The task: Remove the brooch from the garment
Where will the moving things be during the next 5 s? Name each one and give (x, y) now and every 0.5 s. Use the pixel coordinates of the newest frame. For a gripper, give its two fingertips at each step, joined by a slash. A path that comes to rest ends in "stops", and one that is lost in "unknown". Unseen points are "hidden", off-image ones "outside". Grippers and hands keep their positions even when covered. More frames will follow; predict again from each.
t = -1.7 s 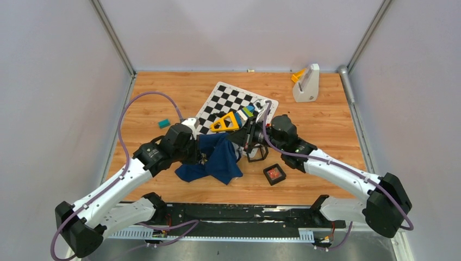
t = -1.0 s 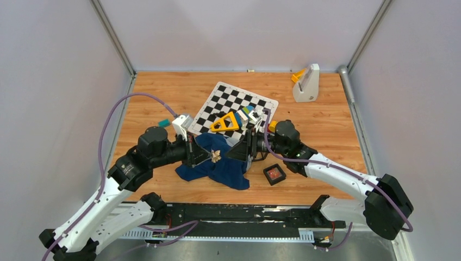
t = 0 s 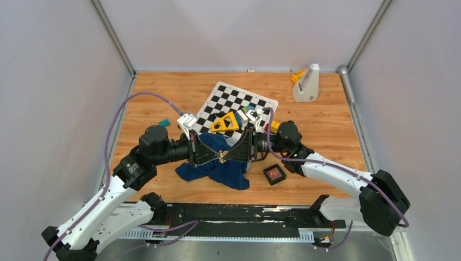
small gold brooch: (221, 156) (223, 156) (224, 156) (225, 156) (226, 156) (227, 156) (228, 158) stops
robot's right gripper: (224, 156)/(224, 154) (224, 150)/(225, 149) (226, 148)/(228, 146) (233, 153)/(236, 149) (232, 163)/(234, 159) (230, 161)/(231, 157) (228, 160)/(229, 157) (227, 158)/(228, 156) (227, 156)/(228, 154) (229, 153)/(230, 150) (237, 148)/(242, 144)

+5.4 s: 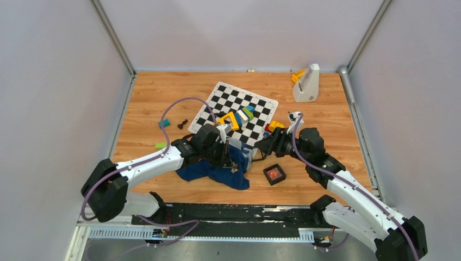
small gold brooch: (234, 167) hidden hidden hidden hidden hidden hidden hidden (256, 154) stops
dark blue garment: (218, 163) (200, 151) (187, 142) stops
black chess piece: (182, 124) (176, 119) (171, 113) (172, 101) (177, 93) (184, 88) (190, 86) (195, 86) (199, 86) (202, 86) (203, 87)
light green block: (161, 145) (152, 139) (145, 133) stops
robot's left gripper: (232, 165)/(232, 165) (195, 149)/(195, 149) (188, 129)/(188, 129) (222, 133)/(222, 133) (247, 137)/(247, 137) (253, 144)/(253, 144) (254, 147)/(254, 147) (253, 148)/(255, 151) (255, 148)/(258, 155) (250, 152)/(250, 152) (244, 159)/(244, 159)
robot's right gripper: (255, 144)/(263, 144) (259, 147)/(268, 148) (260, 148)/(270, 149) (265, 146)/(274, 147) (270, 144)/(279, 145) (270, 144)/(278, 146) (269, 145)/(278, 146) (269, 145)/(278, 147) (269, 146)/(277, 147) (268, 147)/(272, 148) (266, 146)/(268, 147)

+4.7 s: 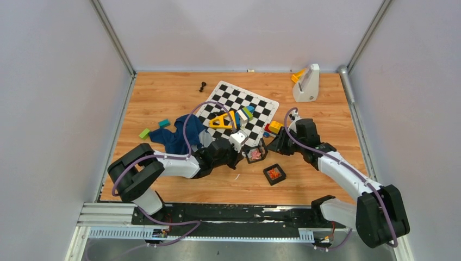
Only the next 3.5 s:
robot's left gripper: (243, 157)/(243, 157) (246, 158)/(246, 158) (249, 156)/(249, 156) (238, 157)/(238, 157) (200, 133)/(208, 136) (153, 131)/(174, 129) (153, 131)/(172, 129) (154, 124)/(173, 124)
robot's right gripper: (267, 147)/(270, 148) (263, 148)/(265, 148) (253, 156)/(255, 156) (249, 157)/(252, 157) (264, 130)/(274, 131) (298, 123)/(313, 127) (307, 131)/(321, 135) (302, 126)/(322, 129)

